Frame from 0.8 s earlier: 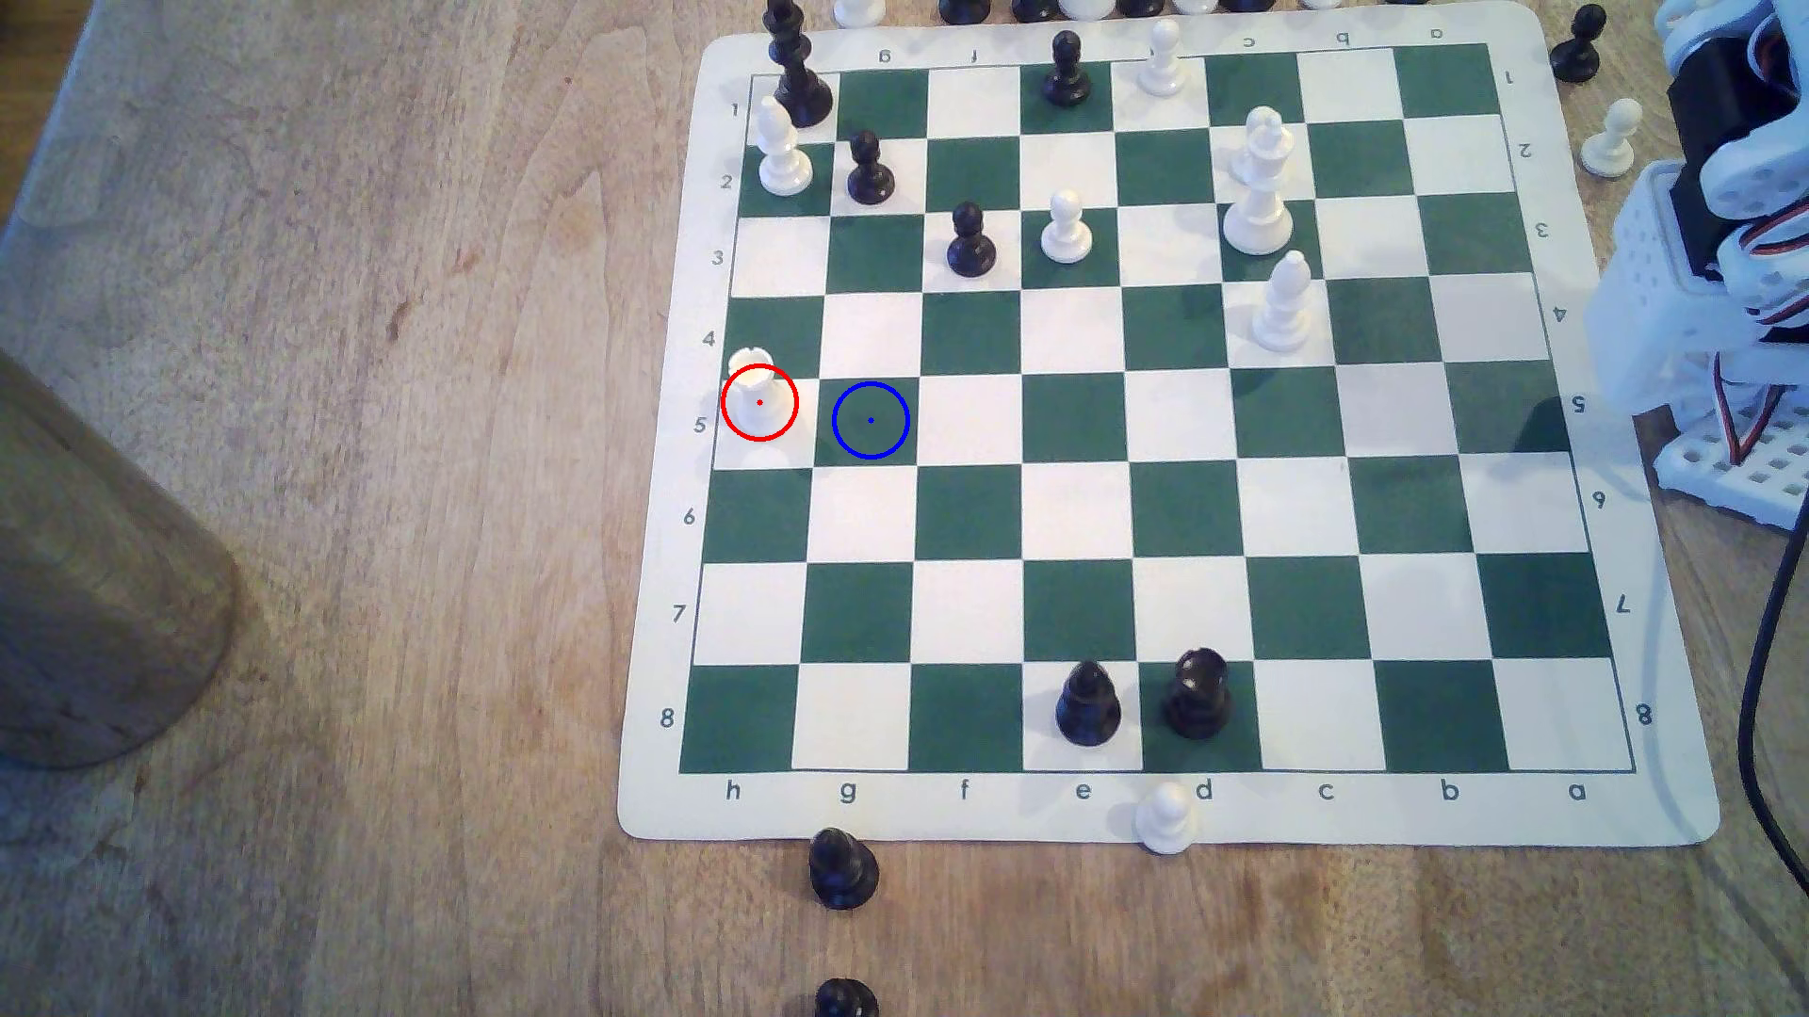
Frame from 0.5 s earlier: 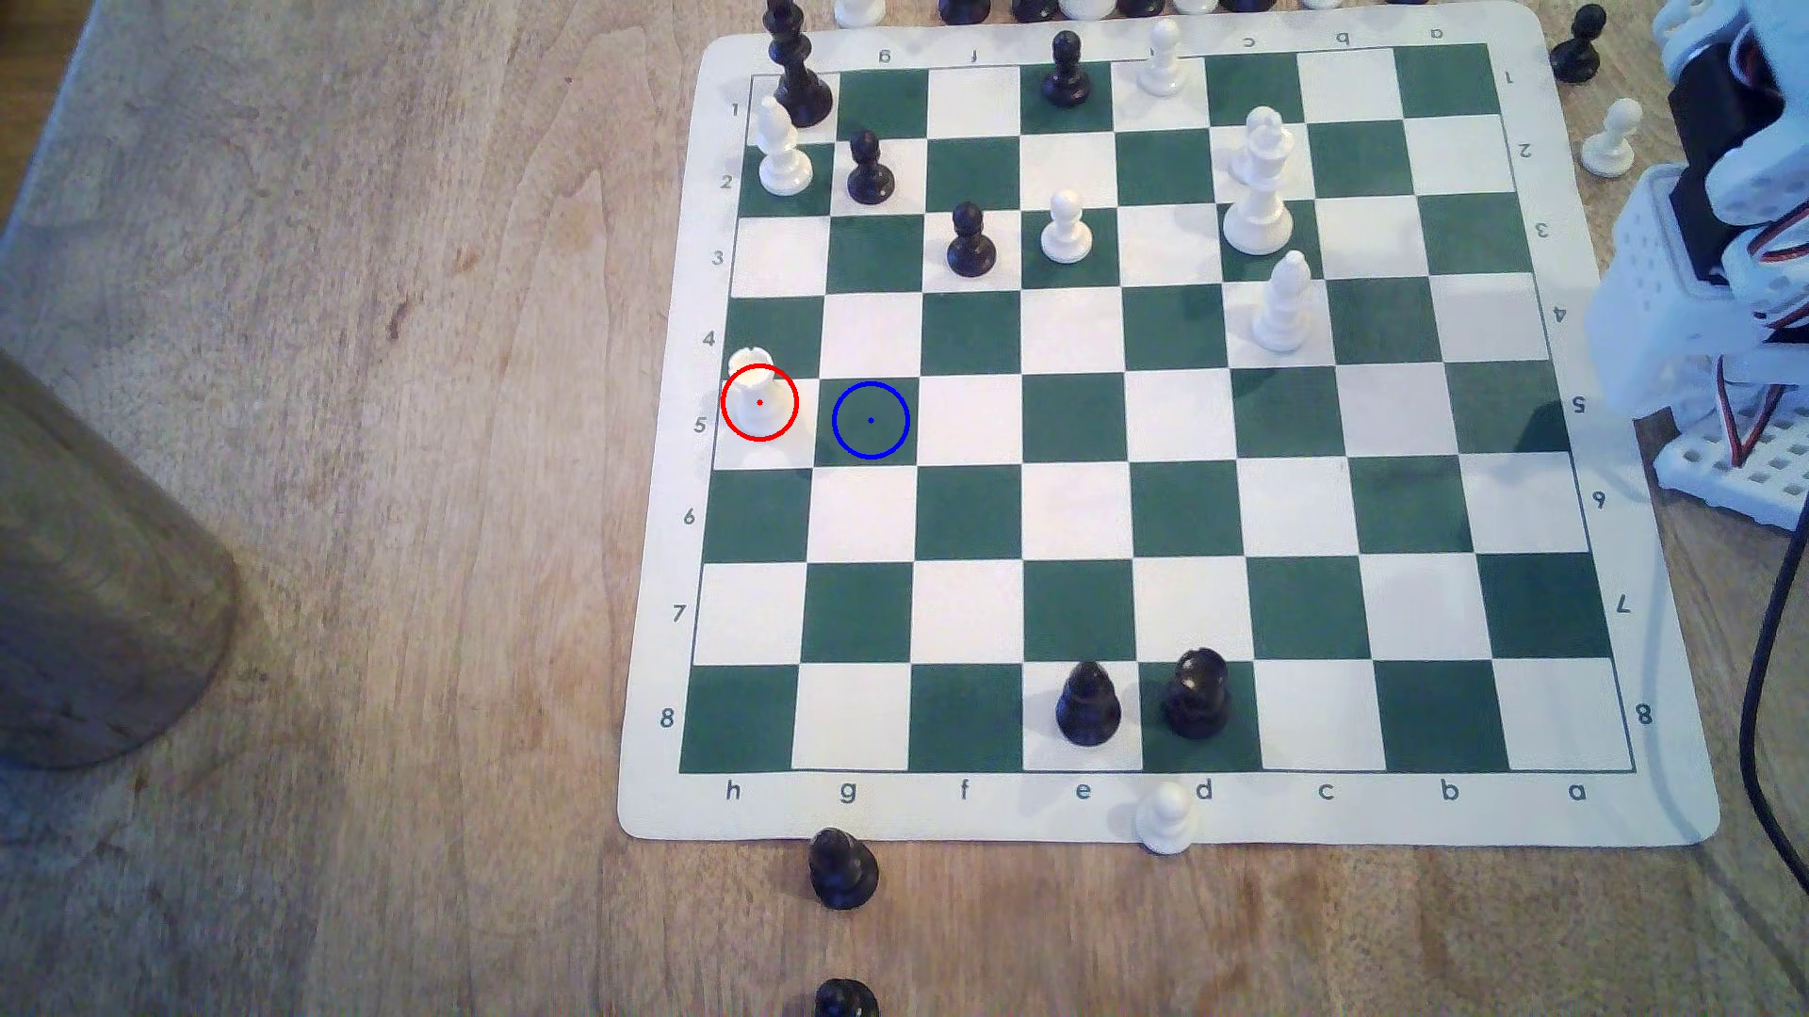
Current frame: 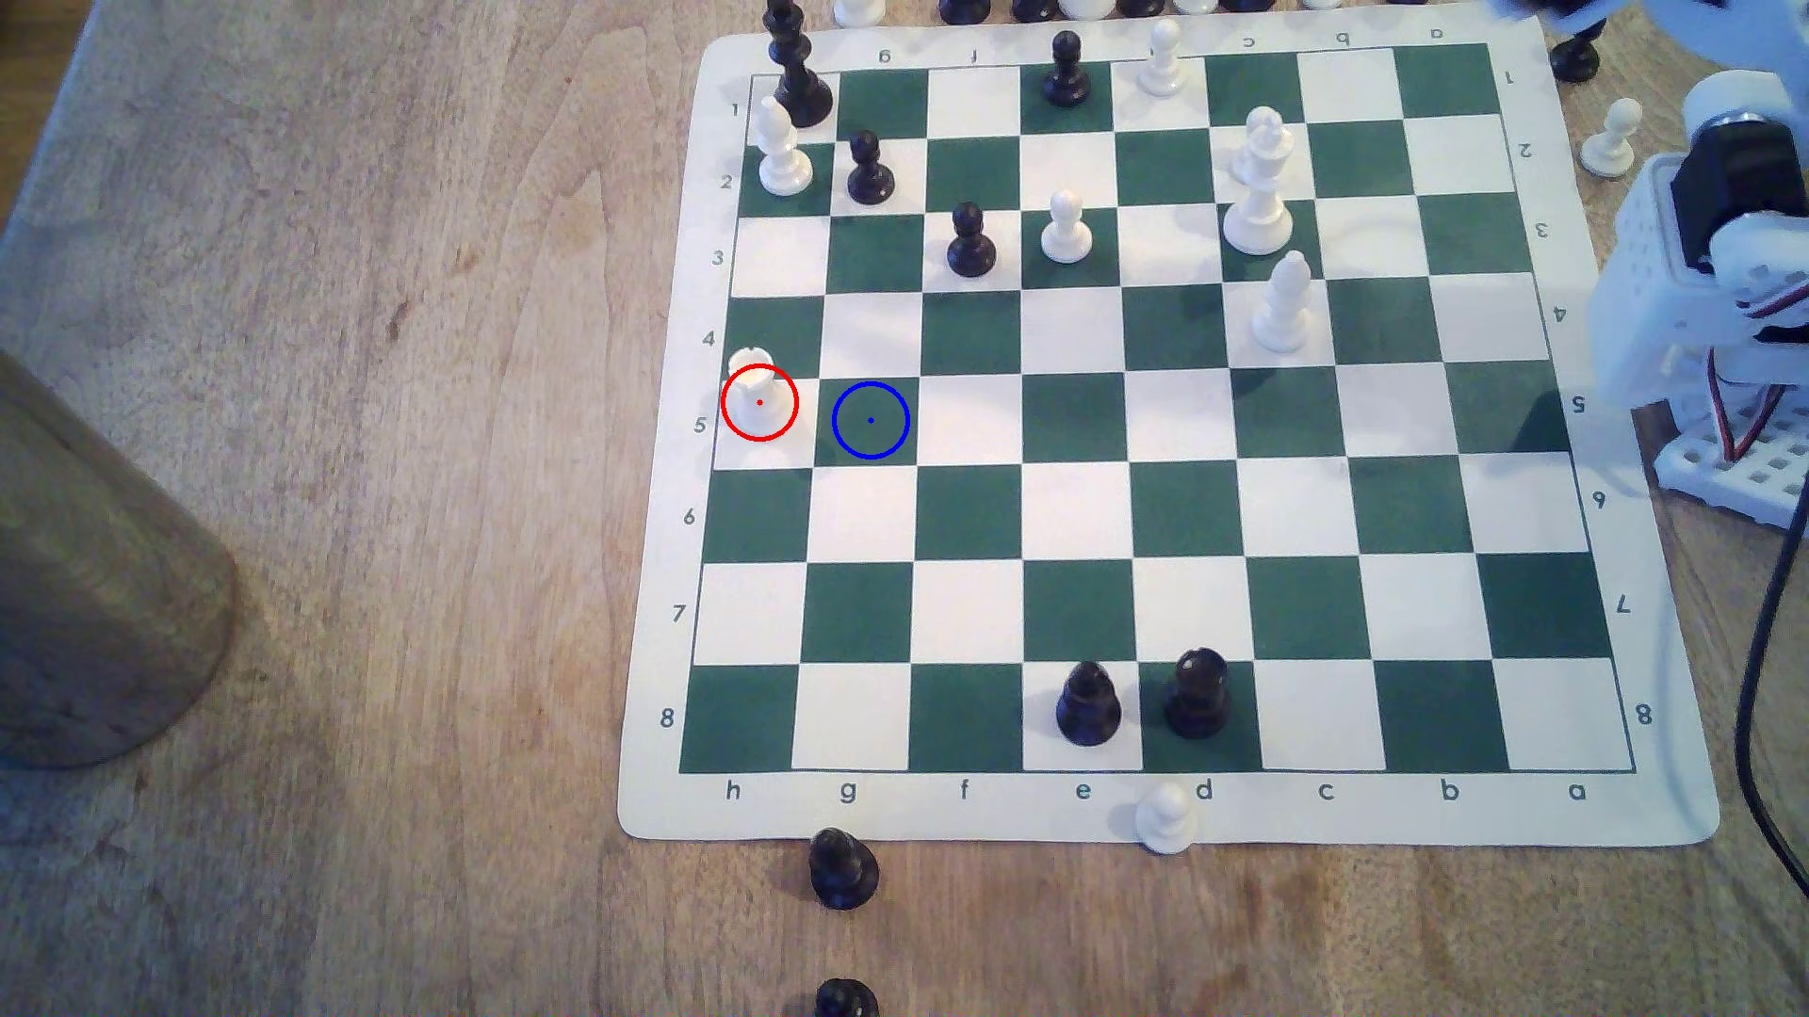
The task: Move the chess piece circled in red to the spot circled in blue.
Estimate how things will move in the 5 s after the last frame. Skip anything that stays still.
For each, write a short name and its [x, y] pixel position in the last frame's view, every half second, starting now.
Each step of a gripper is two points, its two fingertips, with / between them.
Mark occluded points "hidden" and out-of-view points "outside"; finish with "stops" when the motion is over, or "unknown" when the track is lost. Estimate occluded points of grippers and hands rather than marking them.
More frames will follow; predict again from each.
gripper: outside [1038, 139]/[1038, 139] [950, 220]/[950, 237] [890, 278]/[884, 314] [853, 349]/[847, 402] [794, 368]/[788, 419] [763, 358]/[757, 407] [741, 363]/[734, 412] [742, 363]/[736, 399] [725, 353]/[719, 389] [728, 354]/[725, 375]

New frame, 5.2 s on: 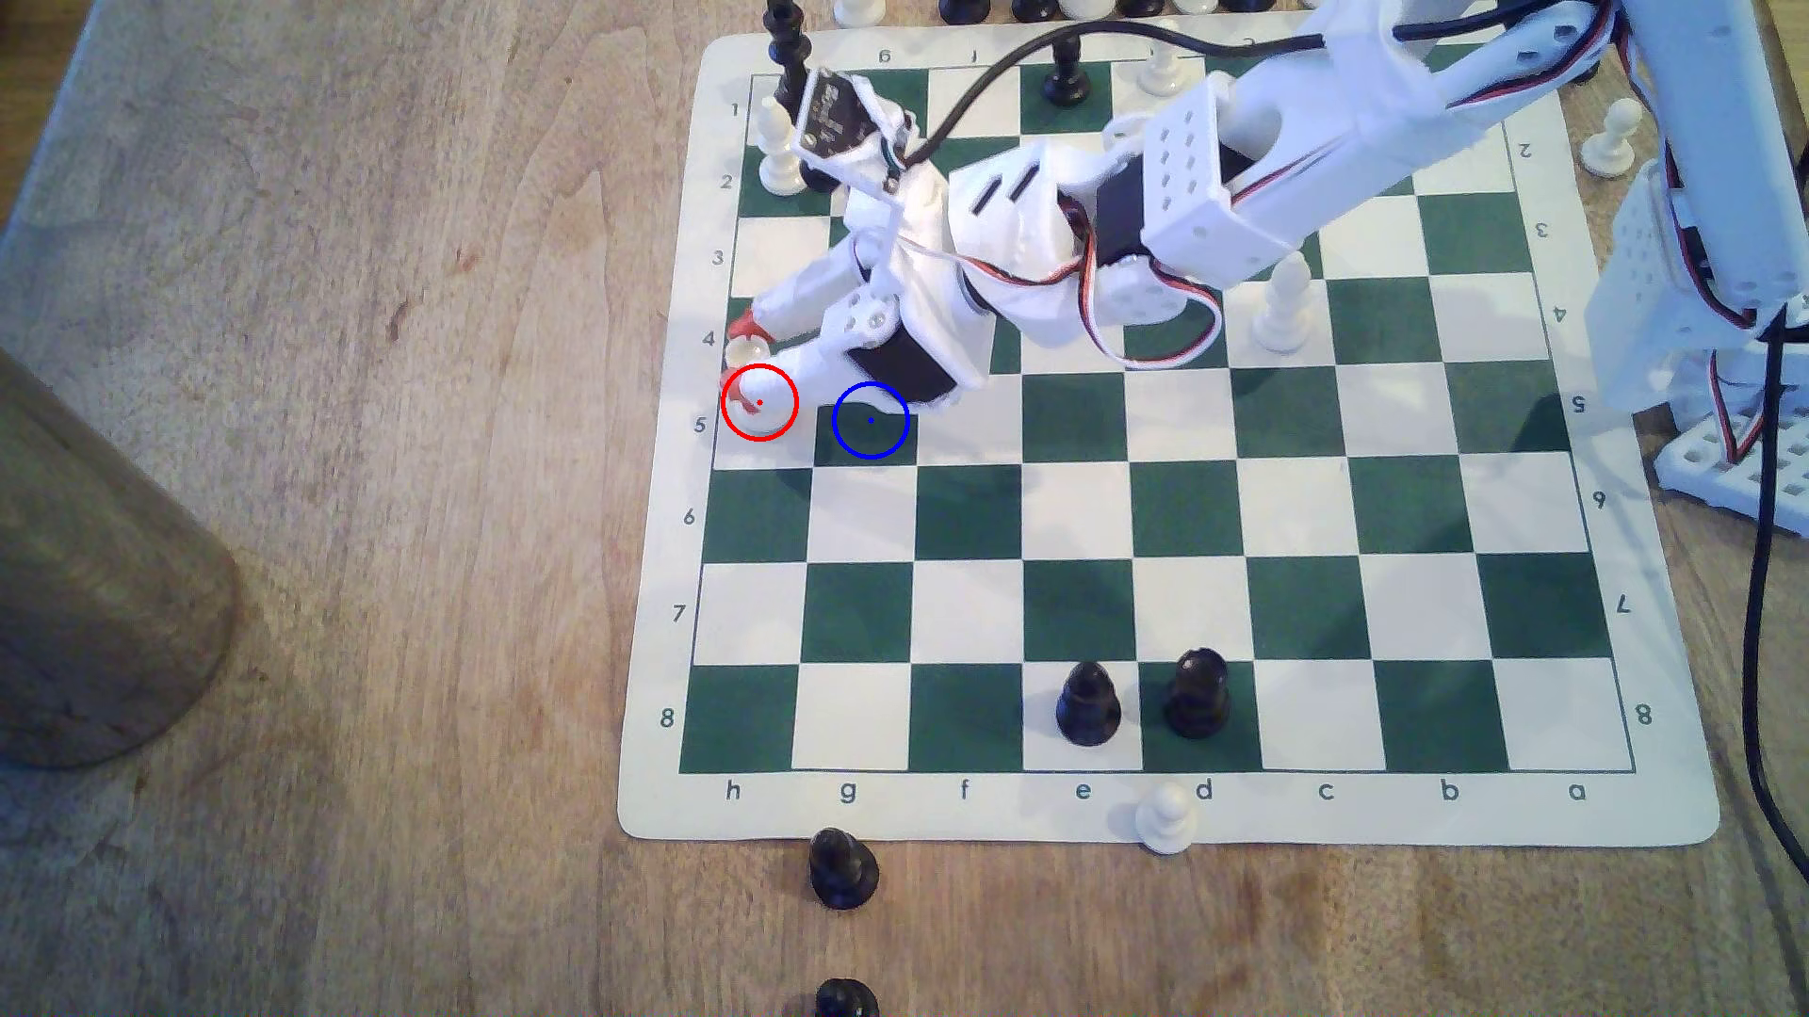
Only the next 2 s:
white rook: [755, 384] [774, 328] [823, 359] [846, 376] [859, 387]
gripper: [722, 349]/[718, 370] [740, 298]/[737, 320] [790, 329]/[788, 351] [814, 347]/[812, 368] [824, 363]/[821, 384]

